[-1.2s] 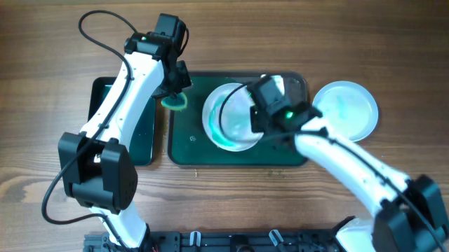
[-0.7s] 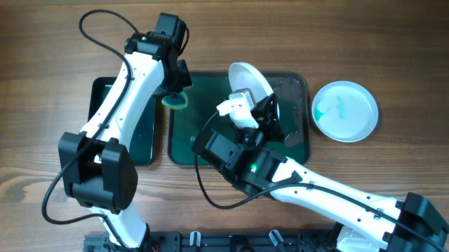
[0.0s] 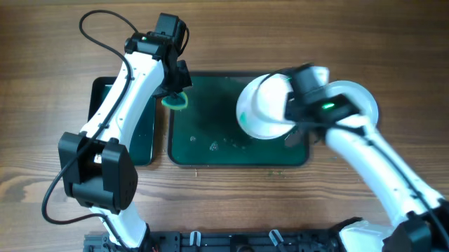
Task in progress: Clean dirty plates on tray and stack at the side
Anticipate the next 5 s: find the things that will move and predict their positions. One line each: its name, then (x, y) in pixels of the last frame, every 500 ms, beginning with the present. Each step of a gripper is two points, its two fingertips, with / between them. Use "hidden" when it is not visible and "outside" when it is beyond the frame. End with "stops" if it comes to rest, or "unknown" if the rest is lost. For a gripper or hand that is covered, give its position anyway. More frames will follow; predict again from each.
white plate: (268, 106) (340, 105) (345, 111) stops
green and yellow sponge: (175, 102) (161, 105) (133, 124) (119, 133) (118, 130) stops
robot's left gripper: (173, 90)/(174, 90) (173, 89)/(174, 89) (115, 118)/(120, 115) (89, 118)/(119, 94) (89, 118)/(119, 94) (90, 118)/(119, 94) (90, 118)/(120, 94) (90, 118)/(120, 94) (96, 90)/(134, 77) (115, 131)/(154, 132) (116, 136)/(155, 136)
robot's right gripper: (305, 104)/(305, 104) (371, 120)/(385, 132) (315, 96)/(342, 105) (319, 104)/(351, 113) (330, 112)/(366, 122) (326, 103)/(367, 96) (330, 126)/(363, 129) stops

